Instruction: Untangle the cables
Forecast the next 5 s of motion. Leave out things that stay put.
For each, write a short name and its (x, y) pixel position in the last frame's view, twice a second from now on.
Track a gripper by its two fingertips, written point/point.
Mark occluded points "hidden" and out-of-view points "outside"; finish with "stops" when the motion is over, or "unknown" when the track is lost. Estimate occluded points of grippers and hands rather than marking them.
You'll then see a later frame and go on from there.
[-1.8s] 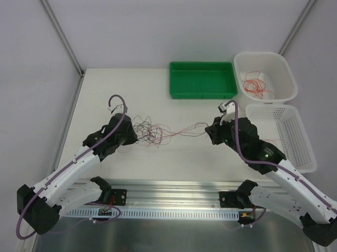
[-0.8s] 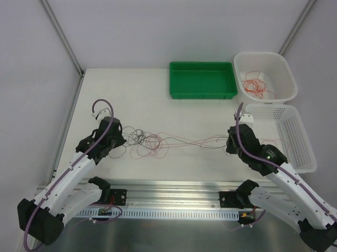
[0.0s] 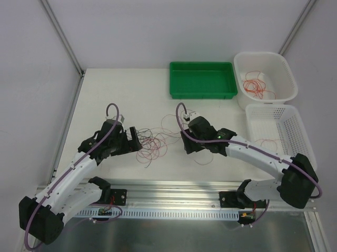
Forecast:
tangle of black and pink cables: (149, 143) (149, 143) (149, 143) (150, 144) (150, 145) (150, 146) (144, 143) (138, 142) (140, 132) (151, 139) (151, 139)
thin pink cable: (162, 139) (162, 139) (162, 139) (161, 140) (161, 141) (161, 142) (170, 134) (182, 129) (194, 124) (182, 147) (182, 151)
thin pink cable: (167, 146) (167, 146) (167, 146) (167, 146) (167, 147) (166, 149) (159, 148) (153, 146) (153, 138) (163, 147) (163, 147)
robot's left gripper: (124, 150)/(141, 147) (131, 146)/(147, 143) (134, 147)/(146, 145) (142, 145)/(142, 145) (142, 146)/(142, 146) (140, 149)/(141, 148) (134, 149)/(135, 148) (127, 147)/(128, 146) (114, 125)/(117, 123) (114, 122)/(125, 118) (140, 135)/(156, 133)
robot's right gripper: (186, 148)/(196, 144) (182, 129)/(192, 126) (179, 126)/(187, 124) (166, 125)/(174, 123) (156, 122)/(163, 122) (169, 114)/(169, 114) (229, 90)/(229, 90) (263, 104)/(263, 104) (289, 109)/(289, 109) (236, 136)/(236, 136) (209, 153)/(219, 150)

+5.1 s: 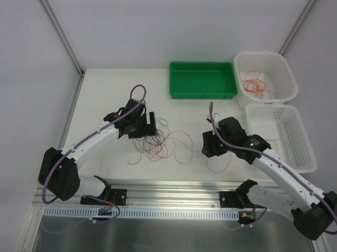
tangle of black and pink cables: (151, 139) (151, 139) (150, 139) (145, 137) (127, 135) stops
thin pink cable: (182, 152) (182, 152) (182, 152) (187, 147) (241, 158) (236, 151) (234, 134) (270, 101) (284, 132) (276, 141) (276, 146)
thin pink cable: (163, 147) (163, 147) (163, 147) (158, 145) (143, 142) stops
robot's left gripper: (142, 136)/(157, 134) (144, 137)/(158, 135) (145, 137)/(156, 135) (144, 134)/(144, 134) (123, 132)/(124, 132) (119, 132)/(129, 127) (105, 127)/(124, 123) (102, 137)/(121, 133) stops
robot's right gripper: (203, 152)/(212, 148) (182, 147)/(189, 143) (181, 149)/(181, 149) (196, 147)/(196, 147) (240, 140)/(240, 140) (231, 140)/(231, 140) (239, 104)/(239, 104) (301, 72)/(301, 72) (314, 87)/(314, 87) (287, 111)/(287, 111) (270, 132)/(282, 147)

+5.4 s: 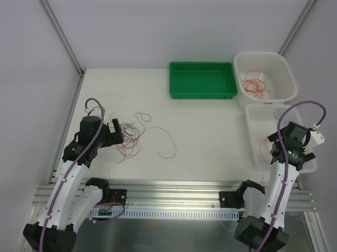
thin pink cable: (275, 150) (275, 151) (275, 151) (275, 149) (276, 147) (276, 147) (277, 146) (282, 138) (282, 131) (276, 134) (271, 137)
robot's left gripper: (103, 138)/(123, 135) (106, 138)/(125, 135) (109, 138)/(128, 136) (110, 139)/(129, 137) (111, 139)/(129, 137) stops
robot's right gripper: (278, 141)/(290, 159) (291, 161)/(293, 180) (298, 160)/(297, 176) (301, 146)/(302, 161) (297, 152)/(296, 164) (294, 156)/(294, 165) (294, 160)/(294, 160) (291, 137)/(291, 137) (288, 98)/(288, 98) (286, 123)/(286, 123) (262, 120)/(278, 130)

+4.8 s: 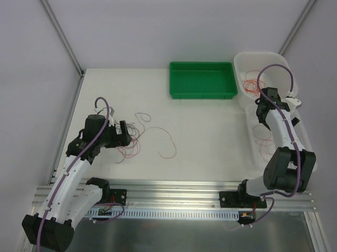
tangle of black and pink cables: (127, 137) (127, 137) (127, 137) (127, 137) (128, 137) (129, 138) (128, 137) (118, 123) (111, 123) (114, 125) (118, 127)
thin pink cable: (141, 143) (141, 143) (141, 143) (141, 143) (143, 143) (149, 144) (160, 142) (188, 127) (176, 131) (158, 133) (170, 140)
robot's left gripper: (113, 140)/(131, 139) (113, 142)/(131, 140) (113, 144)/(132, 142) (112, 143)/(130, 141) (113, 144)/(131, 142) (123, 138)/(139, 132) (130, 134)/(131, 134) (108, 112)/(108, 112) (89, 121)/(89, 121) (116, 114)/(117, 114) (113, 116)/(114, 116)
robot's right gripper: (271, 124)/(284, 136) (221, 115)/(241, 119) (174, 147)/(189, 144) (171, 149)/(179, 148) (180, 151)/(180, 151) (195, 146)/(195, 146) (206, 145)/(206, 145) (265, 134)/(265, 134) (270, 133)/(270, 133) (215, 148)/(216, 147) (180, 144)/(193, 136)

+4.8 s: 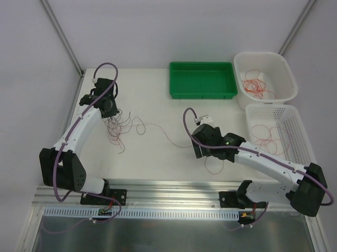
thin pink cable: (167, 140) (172, 141) (176, 143) (178, 147) (196, 142) (203, 148) (206, 159) stops
robot's right gripper: (199, 150)/(213, 146) (161, 135)/(172, 125) (150, 132)/(158, 123) (157, 130)/(157, 130) (188, 110)/(188, 110) (205, 118)/(205, 118) (212, 151)/(212, 151) (210, 160)/(212, 160) (210, 162)/(219, 160) (205, 157)/(219, 155) (190, 163)/(207, 158)

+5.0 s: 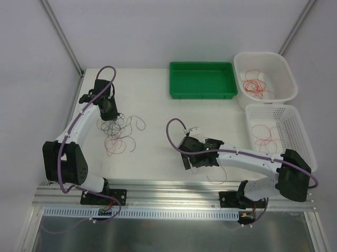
tangle of black and pink cables: (116, 131) (116, 131) (116, 131) (116, 131) (116, 131) (116, 131) (116, 131) (116, 131) (116, 131) (123, 132) (145, 137)
thin pink cable: (207, 160) (207, 160) (207, 160) (207, 159) (208, 158) (219, 142) (267, 138) (269, 144) (268, 142) stops
robot's left gripper: (115, 119)/(116, 119) (115, 119)/(116, 119) (115, 119)/(116, 119) (115, 119)/(116, 119) (115, 119)/(116, 119) (116, 119)/(116, 119) (116, 119)/(117, 119) (116, 119)/(117, 119) (117, 119)/(117, 119) (124, 120)/(125, 120) (146, 123)/(146, 123)
robot's right gripper: (190, 163)/(206, 158) (186, 166)/(200, 161) (184, 163)/(193, 160) (186, 161)/(191, 160) (192, 159)/(192, 159) (214, 138)/(214, 138) (268, 102)/(268, 102) (283, 115)/(283, 115) (260, 126)/(273, 135) (206, 126)/(222, 126) (165, 140)/(177, 135)

